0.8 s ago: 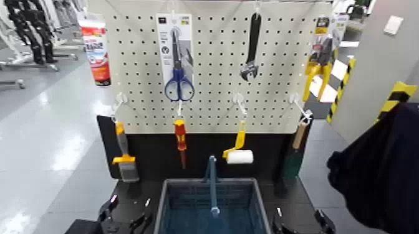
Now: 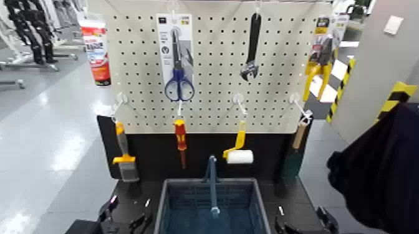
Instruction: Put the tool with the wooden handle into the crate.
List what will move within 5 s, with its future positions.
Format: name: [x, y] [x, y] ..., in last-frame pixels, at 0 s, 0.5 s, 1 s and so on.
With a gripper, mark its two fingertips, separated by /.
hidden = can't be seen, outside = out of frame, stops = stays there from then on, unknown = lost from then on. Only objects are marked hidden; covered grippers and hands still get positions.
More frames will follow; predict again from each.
robot's right gripper: [279, 213]/[319, 211] [289, 202]/[323, 193] [306, 180]/[336, 169] [309, 167]/[333, 154] [307, 159]/[329, 146] [293, 157]/[312, 143] [287, 153]/[306, 140] [284, 144]/[297, 135] [287, 139]/[289, 138] [287, 140]/[289, 139] [291, 136]/[292, 136]

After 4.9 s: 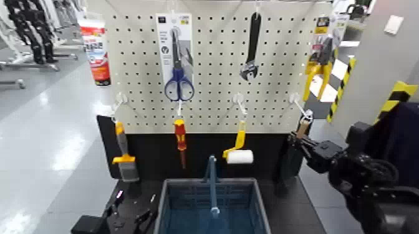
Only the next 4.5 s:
green trowel with wooden handle: [297, 149] [291, 151] [286, 153] [259, 175] [236, 200] [227, 216] [235, 222] [240, 223] stops
robot's right gripper: [290, 137]/[291, 136] [296, 135]/[297, 134] [285, 140]/[286, 139] [251, 160]/[252, 159] [229, 187]/[230, 186] [221, 204]/[227, 199] [225, 206]/[242, 190] [245, 191]/[267, 175] [269, 190]/[302, 180] [280, 210]/[321, 207]

